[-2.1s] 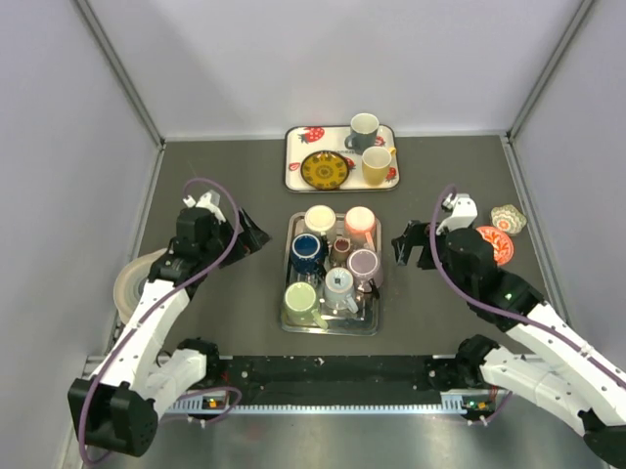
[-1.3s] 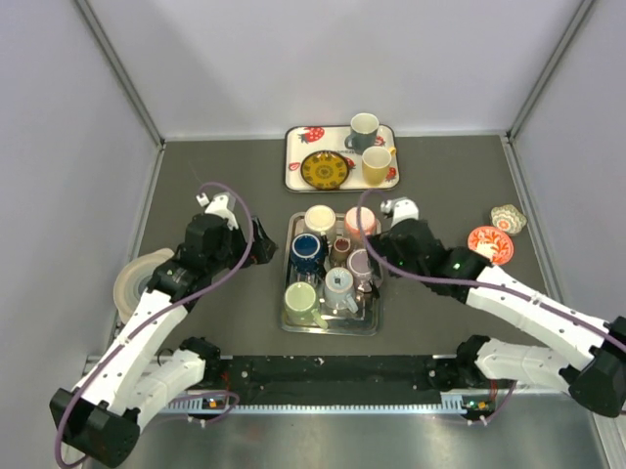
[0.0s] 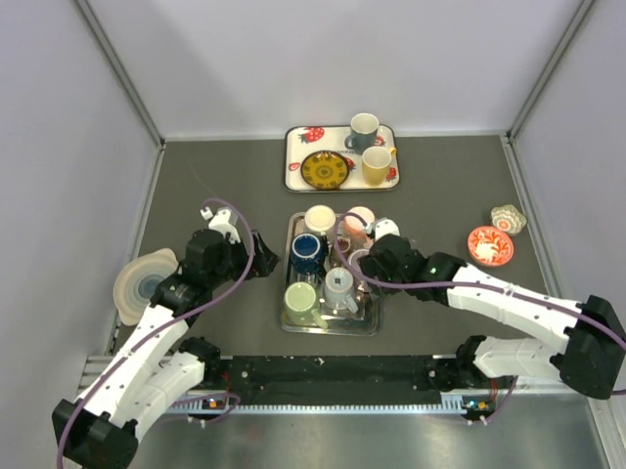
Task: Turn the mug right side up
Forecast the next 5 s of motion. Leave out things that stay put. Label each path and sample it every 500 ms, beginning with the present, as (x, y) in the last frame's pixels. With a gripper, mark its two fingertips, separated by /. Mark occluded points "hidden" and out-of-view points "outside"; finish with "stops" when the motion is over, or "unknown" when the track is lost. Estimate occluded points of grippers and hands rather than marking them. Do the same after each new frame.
mauve mug: (365, 269) (365, 269) (365, 269) (366, 268) (369, 253) (367, 217) (342, 185) (338, 188) (338, 187) (340, 187) (320, 185)
robot's left gripper: (253, 261)/(279, 258) (254, 265)/(280, 262) (254, 266)/(280, 263) (254, 267)/(280, 264) (254, 267)/(280, 264) (263, 239)/(284, 236) (313, 224)/(318, 225) (336, 220)/(336, 221) (342, 218)/(342, 218) (344, 220)/(344, 220) (326, 221)/(328, 221)
robot's right gripper: (372, 285)/(396, 273) (371, 287)/(388, 278) (370, 284)/(382, 278) (376, 280)/(378, 279) (382, 276)/(385, 275) (377, 231)/(379, 231) (346, 207)/(347, 207) (344, 212)/(344, 212) (341, 212)/(341, 212) (344, 215)/(344, 215) (340, 237)/(344, 235)

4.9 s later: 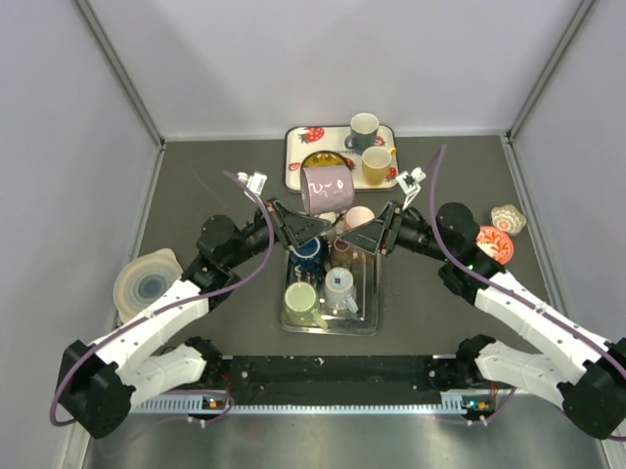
mauve mug: (328, 191) (258, 138) (255, 156) (255, 167) stops
pale blue footed mug: (339, 289) (339, 289) (339, 289) (339, 289) (339, 289) (339, 289) (339, 289) (339, 289) (339, 289) (339, 287) (343, 273)
robot's left gripper: (328, 221)/(330, 222) (261, 168)/(266, 168) (253, 196)/(257, 195) (256, 185)/(261, 185) (251, 186)/(263, 184) (234, 187)/(255, 181) (238, 239)/(268, 228) (237, 249)/(265, 237) (238, 251)/(265, 240) stops
robot's right gripper: (340, 236)/(344, 234) (377, 225)/(390, 221) (393, 243)/(424, 240) (392, 246)/(426, 246) (387, 246)/(421, 246) (364, 267)/(394, 256) (346, 295)/(366, 277) (345, 299)/(359, 288) (345, 294)/(353, 288) (349, 293)/(351, 291) (355, 289)/(357, 287)

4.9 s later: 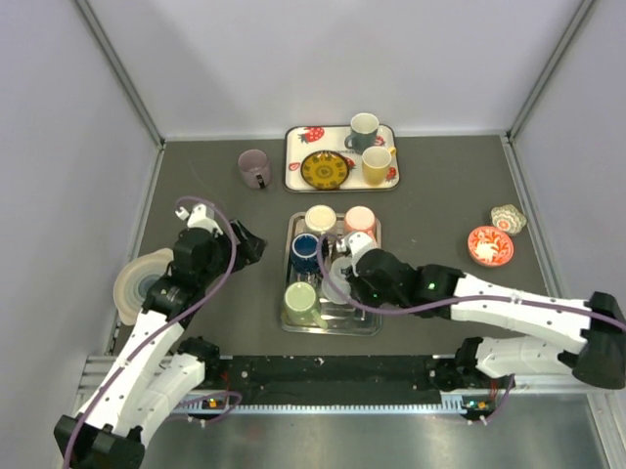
pale blue footed mug: (339, 280) (368, 211) (345, 195) (344, 191) (348, 187) (355, 187) (340, 186) (275, 155) (215, 169) (216, 173) (221, 170)
robot's left gripper: (242, 251)/(266, 242) (268, 222)/(281, 226) (317, 234)/(319, 241) (336, 225)/(338, 229) (348, 216)/(348, 217) (351, 213)/(351, 213) (341, 216)/(342, 216) (273, 171)/(276, 171) (222, 196)/(226, 195) (218, 194)/(222, 193) (225, 186)/(228, 185)
robot's right gripper: (354, 292)/(356, 291) (370, 232)/(372, 231) (348, 213)/(349, 213) (345, 212)/(345, 212) (348, 209)/(348, 209) (353, 210)/(353, 210) (350, 230)/(357, 227) (380, 238)/(395, 235) (395, 255)/(411, 252) (394, 258)/(411, 255) (390, 259)/(408, 256)

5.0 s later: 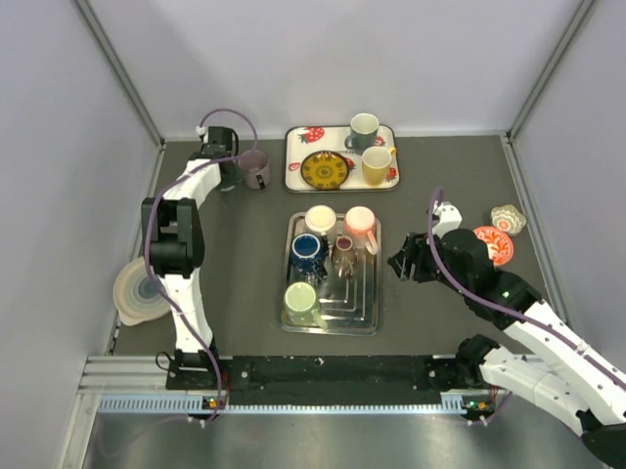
light green mug: (302, 304) (302, 304) (302, 304) (302, 304) (302, 304) (302, 304) (301, 300) (309, 283) (330, 251) (332, 231) (321, 226)
robot's left gripper: (225, 186)/(228, 185) (213, 185)/(231, 178) (217, 212)/(251, 200) (223, 253)/(254, 243) (223, 263)/(253, 253) (224, 265)/(254, 254) (224, 266)/(254, 255) (224, 258)/(253, 247) (229, 247)/(255, 239) (283, 252)/(289, 256) (308, 261)/(305, 270)
robot's right gripper: (390, 259)/(408, 257) (390, 260)/(408, 257) (366, 276)/(384, 266) (323, 316)/(339, 297) (311, 315)/(325, 299) (313, 314)/(319, 306) (314, 309)/(314, 309) (323, 297)/(323, 297) (349, 272)/(349, 272) (348, 248)/(348, 248) (337, 244)/(337, 244)

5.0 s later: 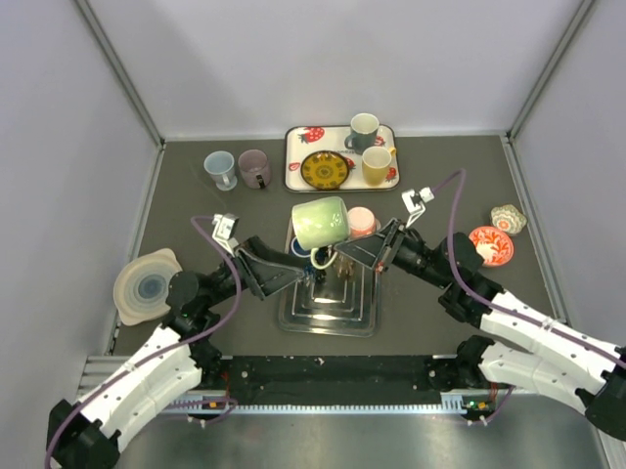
light green mug: (321, 226) (319, 225) (325, 217) (331, 217) (285, 182) (181, 183) (183, 182) (189, 179) stops
robot's left gripper: (308, 261)/(305, 270) (326, 256)/(324, 260) (332, 245)/(331, 246) (335, 245)/(335, 245) (293, 211)/(296, 211) (194, 211)/(198, 208) (195, 203)/(198, 201) (200, 196)/(203, 194) (193, 198)/(206, 188) (194, 219)/(221, 198) (203, 251)/(230, 234)
robot's right gripper: (337, 244)/(337, 244) (335, 244)/(335, 244) (337, 240)/(337, 240) (337, 245)/(340, 242) (350, 248)/(362, 241) (364, 259)/(383, 252) (369, 257)/(391, 250) (366, 257)/(391, 250) (364, 259)/(390, 251) (341, 277)/(362, 262) (312, 276)/(331, 260)

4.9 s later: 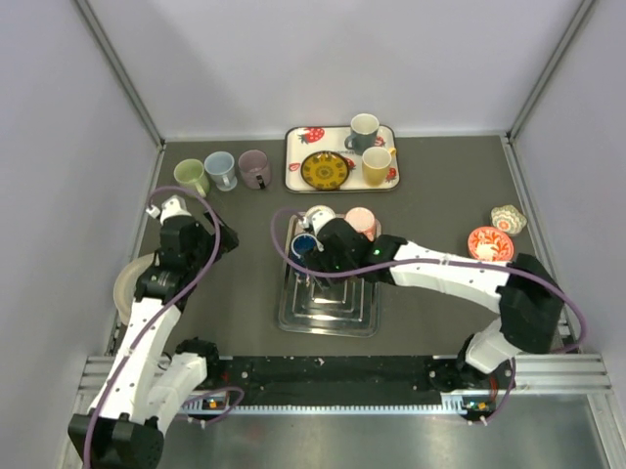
dark blue mug: (307, 253) (307, 253) (306, 253) (303, 252) (316, 239) (335, 219) (340, 211) (338, 216) (341, 213) (345, 210) (347, 209)
robot's left gripper: (207, 250)/(234, 232) (201, 255)/(230, 238) (207, 258)/(234, 242) (208, 259)/(235, 244) (215, 257)/(240, 242) (279, 253)/(288, 247) (316, 258)/(319, 263) (332, 247)/(333, 254) (342, 243)/(342, 246) (345, 236)/(343, 237) (345, 237)/(345, 237)
robot's right gripper: (317, 279)/(336, 263) (307, 269)/(322, 256) (314, 265)/(322, 259) (317, 263)/(318, 262) (324, 259)/(325, 258) (348, 236)/(349, 236) (343, 233)/(343, 233) (343, 239)/(343, 239) (344, 238)/(344, 238) stops

